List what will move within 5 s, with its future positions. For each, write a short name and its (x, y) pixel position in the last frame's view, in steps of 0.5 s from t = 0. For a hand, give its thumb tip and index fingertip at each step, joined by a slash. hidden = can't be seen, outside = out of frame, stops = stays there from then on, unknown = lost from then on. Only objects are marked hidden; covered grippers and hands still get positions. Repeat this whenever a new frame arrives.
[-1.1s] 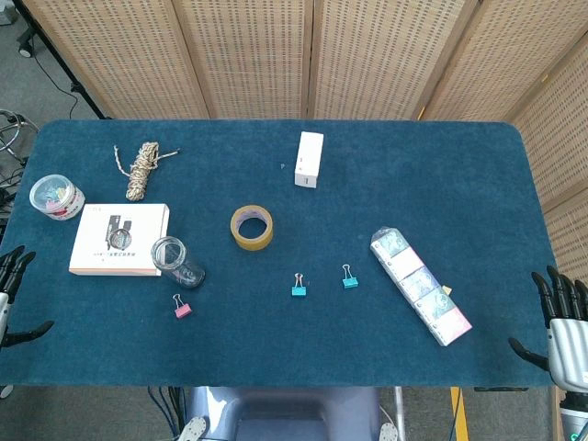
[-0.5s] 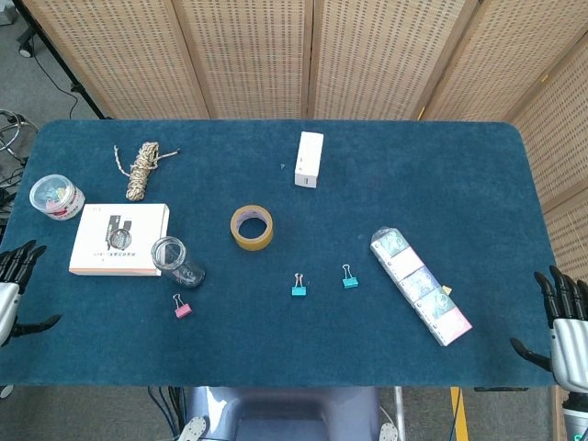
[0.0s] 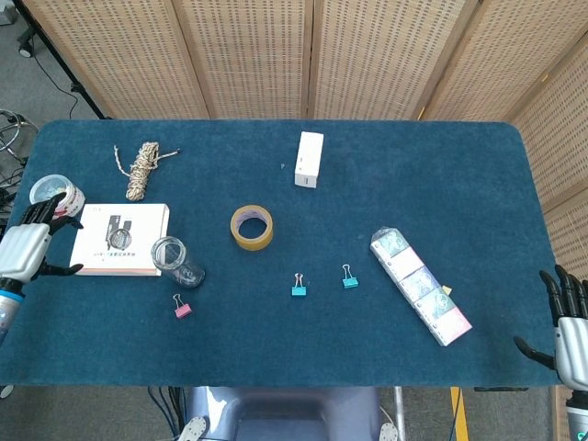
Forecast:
small round metal tea strainer: (119, 239) (119, 239) (119, 239) (119, 239) (119, 239) (119, 239) (115, 235) (114, 225) (144, 231) (169, 242) (167, 246)
left robot hand: (83, 266)/(83, 227) (101, 240)/(102, 220) (109, 240)/(110, 225) (113, 240)/(115, 229) (113, 237)/(116, 231) (113, 237)/(115, 233) (111, 233)/(114, 230) (109, 223)/(114, 220) (138, 228)/(143, 225) (166, 239)/(172, 236) (161, 243)/(166, 241)
right robot hand: (514, 338)/(540, 271) (515, 337)/(540, 270) (517, 336)/(543, 270) (517, 336)/(544, 270) (517, 336)/(545, 269) (516, 336)/(544, 269) (515, 336)/(544, 269) (515, 336)/(545, 269) (518, 336)/(548, 270) (523, 335)/(555, 269) (524, 335)/(556, 269)

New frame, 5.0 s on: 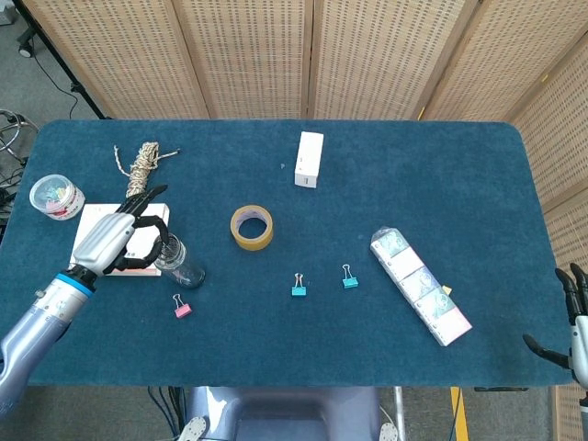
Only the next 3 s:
left robot hand: (161, 243)/(166, 241) (159, 246)/(164, 245) (160, 247)/(164, 246) (158, 247)/(172, 224) (151, 250)/(166, 210) (123, 266)/(137, 224) (73, 280)/(79, 235)

